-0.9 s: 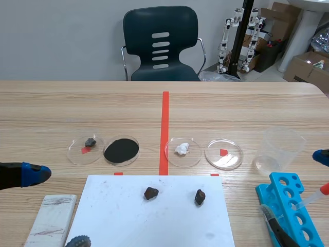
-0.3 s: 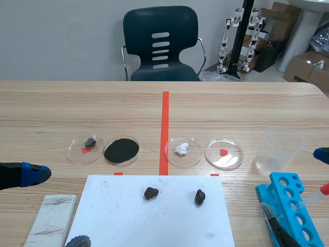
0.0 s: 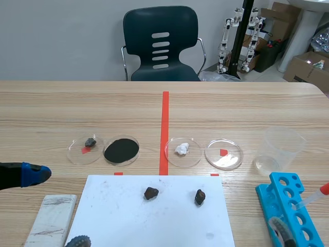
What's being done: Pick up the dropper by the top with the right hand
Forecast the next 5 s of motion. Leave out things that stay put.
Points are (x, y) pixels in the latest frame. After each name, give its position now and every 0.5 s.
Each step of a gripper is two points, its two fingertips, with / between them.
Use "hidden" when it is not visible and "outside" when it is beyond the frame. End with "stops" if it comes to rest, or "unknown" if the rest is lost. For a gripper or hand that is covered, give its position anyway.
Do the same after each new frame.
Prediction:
clear dropper with red bulb: (307, 201) (307, 201) (307, 201) (307, 201) (307, 201) (307, 201) (307, 201) (307, 201) (307, 201) (307, 201) (308, 194)
right gripper: (272, 219)/(328, 166) outside (327, 216)/(328, 185) (297, 205)/(328, 176) (291, 193)/(328, 167) (297, 189)/(328, 165) (306, 189)/(328, 166) (314, 189)/(328, 169) (321, 187)/(328, 173) (323, 185)/(328, 180) (324, 178)/(328, 173)

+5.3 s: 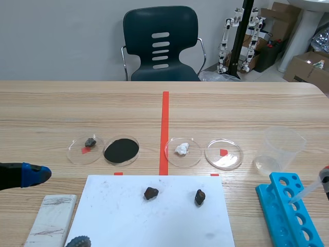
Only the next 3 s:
clear dropper with red bulb: (308, 189) (309, 158) (258, 159) (229, 166) (224, 168) stops
right gripper: (324, 172)/(328, 168) (323, 133)/(328, 128) (264, 137)/(273, 131) (230, 146)/(237, 139) (225, 149)/(232, 142) stops

